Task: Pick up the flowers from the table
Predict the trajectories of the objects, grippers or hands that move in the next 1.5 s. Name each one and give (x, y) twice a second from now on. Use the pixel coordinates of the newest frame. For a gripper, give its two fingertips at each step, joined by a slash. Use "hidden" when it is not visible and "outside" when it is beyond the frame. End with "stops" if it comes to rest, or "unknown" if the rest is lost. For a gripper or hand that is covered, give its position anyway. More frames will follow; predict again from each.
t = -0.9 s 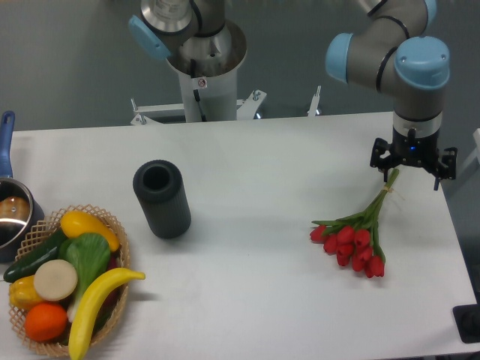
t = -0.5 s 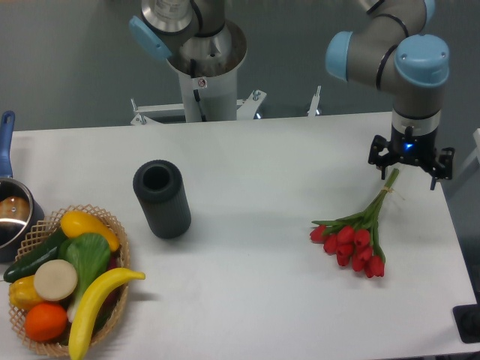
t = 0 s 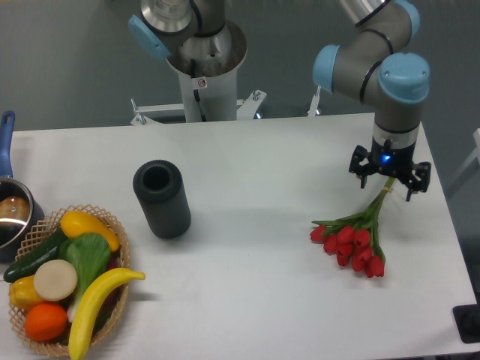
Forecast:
gripper: (409, 195)/(367, 185) (388, 219)/(350, 203) (386, 224)/(351, 206) (367, 216)/(367, 216)

